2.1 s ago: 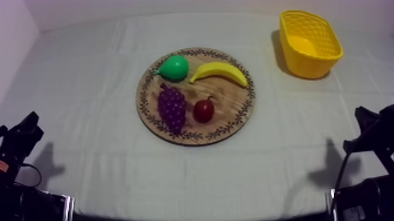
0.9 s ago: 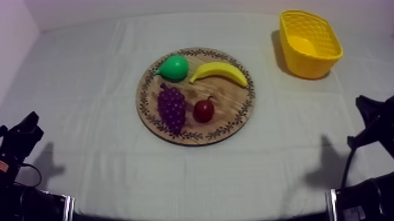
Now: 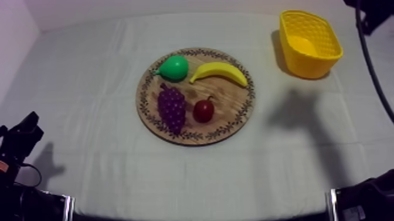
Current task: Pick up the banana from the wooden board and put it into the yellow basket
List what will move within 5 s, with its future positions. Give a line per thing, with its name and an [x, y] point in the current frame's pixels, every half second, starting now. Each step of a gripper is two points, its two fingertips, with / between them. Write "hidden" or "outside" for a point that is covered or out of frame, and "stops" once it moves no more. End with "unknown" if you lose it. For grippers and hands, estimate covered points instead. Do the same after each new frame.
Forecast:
yellow banana: [219, 71] [219, 71] [219, 71] [219, 71] [219, 71] [219, 71] [219, 71] [219, 71] [219, 71] [220, 70] [224, 52]
robot's right gripper: [347, 2]/[347, 1] outside [260, 28]/[260, 27] [255, 54]/[257, 42] [253, 69]/[262, 31] [244, 78]/[252, 43] [232, 84]/[240, 53] [222, 86]/[231, 58] [219, 88]/[229, 63] [222, 81]/[227, 68] [221, 67]/[226, 56]

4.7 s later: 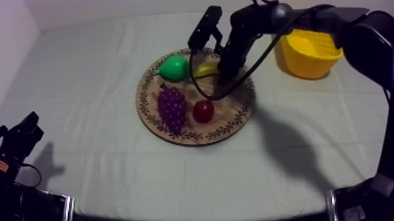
yellow banana: [220, 70] [227, 41] [243, 16] [276, 4] [288, 17] [299, 30] [311, 43] [313, 46] stops
robot's right gripper: [222, 79]/[227, 68] [221, 53]/[228, 42] [243, 26]/[251, 18] [276, 16]/[286, 11] [300, 20]/[310, 17] [308, 37]/[317, 34] [307, 46]/[318, 44] [308, 43]/[321, 40] [325, 35]/[326, 35] [352, 30]/[352, 30] [367, 53]/[368, 53]

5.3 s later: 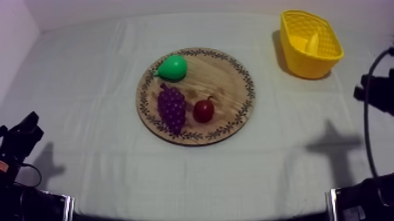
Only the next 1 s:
robot's right gripper: [363, 79]/[364, 79] [358, 105]/[359, 105] [357, 112]/[357, 112]

